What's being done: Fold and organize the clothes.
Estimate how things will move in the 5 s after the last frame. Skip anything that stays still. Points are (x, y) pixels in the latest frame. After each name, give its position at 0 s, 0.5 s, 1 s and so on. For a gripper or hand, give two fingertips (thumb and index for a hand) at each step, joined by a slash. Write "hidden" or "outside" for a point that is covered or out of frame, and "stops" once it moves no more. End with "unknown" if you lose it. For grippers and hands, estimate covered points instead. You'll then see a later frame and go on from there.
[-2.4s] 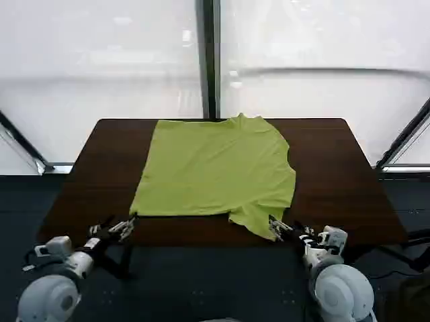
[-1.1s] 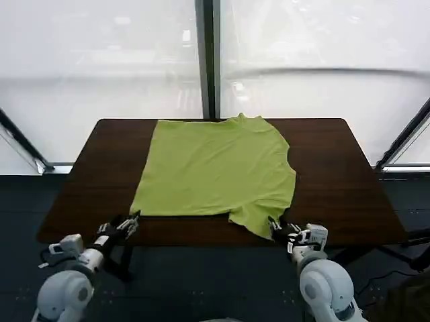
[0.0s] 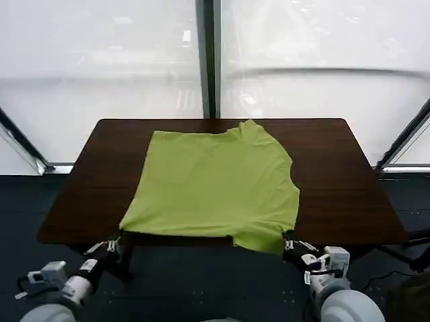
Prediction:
lime green t-shirt: (214, 187) (216, 180) (216, 174) (216, 168) (216, 166) (216, 165) (216, 165) (216, 165) (215, 166) (210, 173) (207, 179)
left gripper: (120, 230)/(122, 229) (127, 209)/(129, 209) (128, 190)/(130, 189) (130, 177)/(132, 175) (131, 172)/(133, 170) (128, 178)/(139, 176) (126, 191)/(148, 187) (130, 199)/(149, 196) (136, 201)/(139, 200) (126, 207)/(128, 206) (123, 216)/(125, 215)
right gripper: (283, 233)/(286, 232) (281, 207)/(284, 206) (271, 191)/(273, 190) (269, 176)/(271, 175) (268, 168)/(271, 167) (269, 174)/(282, 172) (273, 188)/(298, 185) (277, 197)/(297, 193) (287, 196)/(291, 195) (291, 198)/(293, 197) (290, 210)/(292, 209)

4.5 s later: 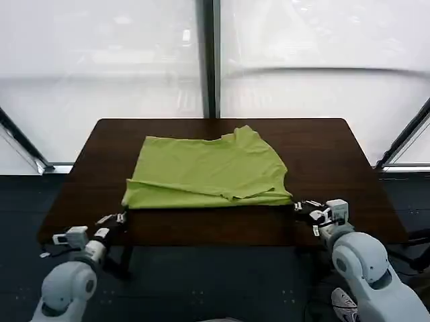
lime green t-shirt: (210, 173) (207, 180) (205, 185) (204, 187) (204, 187) (204, 187) (204, 187) (204, 187) (204, 187) (206, 190) (208, 196)
grey VR controller: hidden hidden hidden hidden (429, 91) (421, 89) (412, 86) (406, 87) (409, 90) (415, 94) (425, 99)
left gripper: (126, 207)/(128, 206) (122, 217)/(124, 215) (120, 225)/(122, 223) (98, 229)/(122, 227) (99, 195)/(126, 193) (116, 175)/(136, 173) (132, 154)/(145, 152) (140, 147)/(149, 146) (143, 149)/(147, 148) (137, 160)/(143, 158) (125, 177)/(138, 173)
right gripper: (291, 198)/(294, 197) (290, 211)/(292, 210) (288, 223)/(291, 222) (277, 219)/(301, 215) (282, 174)/(306, 165) (270, 161)/(288, 155) (259, 149)/(270, 145) (251, 146)/(259, 144) (247, 147)/(251, 146) (255, 155)/(265, 152) (272, 166)/(294, 160)
human hand: outside outside outside outside outside outside (411, 82)/(398, 93) (408, 83)/(397, 95) (411, 86)/(400, 98) (418, 91)/(407, 103) (428, 98)/(417, 109)

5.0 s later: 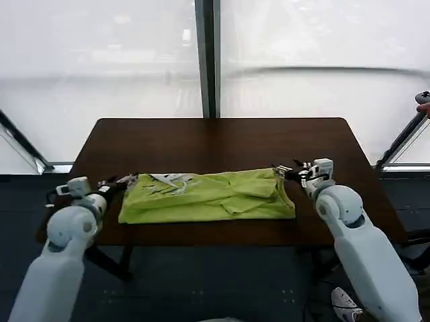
lime green t-shirt: (208, 196) (209, 195) (209, 194) (201, 193) (189, 192) stops
grey VR controller: (425, 99) (426, 106) (427, 112) hidden hidden hidden hidden hidden hidden hidden hidden
left gripper: (125, 177)/(138, 173) (127, 184)/(138, 178) (135, 195)/(141, 191) (156, 194)/(159, 192) (184, 184)/(186, 182) (198, 183)/(200, 181) (205, 188)/(207, 186) (210, 189)/(218, 187) (216, 188)/(232, 184) (172, 175)/(196, 176) (164, 176)/(187, 177)
right gripper: (272, 166)/(294, 160) (274, 153)/(298, 148) (281, 155)/(307, 150) (292, 165)/(320, 160) (304, 172)/(333, 170) (308, 174)/(337, 175) (305, 174)/(335, 175) (297, 174)/(326, 174) (284, 174)/(312, 172) (228, 214)/(249, 192) (217, 223)/(231, 205)
human hand: (428, 98)/(417, 109) (429, 105)/(422, 113) (429, 112)/(424, 121) outside outside outside outside outside outside outside outside

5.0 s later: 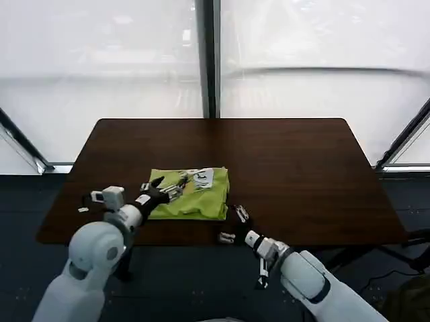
lime green t-shirt: (186, 194) (186, 194) (186, 194) (186, 194) (186, 194) (186, 194) (186, 194) (185, 194) (184, 193) (130, 189) (115, 192)
left gripper: (164, 176)/(187, 177) (161, 178)/(187, 178) (154, 177)/(177, 178) (146, 176)/(167, 176) (139, 176)/(161, 173) (141, 179)/(161, 176) (143, 185)/(160, 181) (145, 184)/(156, 181) (147, 183)/(151, 182) (96, 172)/(99, 170) (124, 179)/(127, 177)
right gripper: (217, 223)/(231, 205) (221, 213)/(224, 212) (231, 209)/(246, 196) (255, 199)/(279, 183) (290, 183)/(319, 175) (291, 180)/(320, 172) (289, 180)/(318, 172) (289, 178)/(318, 171) (288, 177)/(317, 170) (278, 173)/(306, 167) (278, 175)/(306, 168)

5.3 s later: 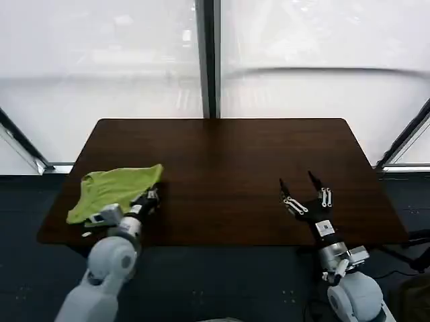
lime green t-shirt: (115, 194) (144, 193) (148, 193) (149, 194) (164, 196) (200, 200) (213, 203) stops
left gripper: (154, 186)/(157, 184) (161, 176)/(176, 174) (132, 164)/(159, 163) (121, 167)/(149, 166) (115, 168)/(142, 166) (114, 166)/(142, 163) (118, 165)/(146, 163) (112, 176)/(143, 180) (104, 199)/(134, 205) (96, 219)/(126, 225) (92, 220)/(123, 225)
right gripper: (280, 178)/(308, 170) (246, 190)/(271, 182) (197, 205)/(219, 196) (191, 206)/(201, 203) (203, 206)/(206, 206) (243, 205)/(246, 205) (253, 217)/(260, 216) (289, 190)/(318, 186) (301, 200)/(335, 196) (303, 217)/(338, 213) (299, 219)/(334, 217)

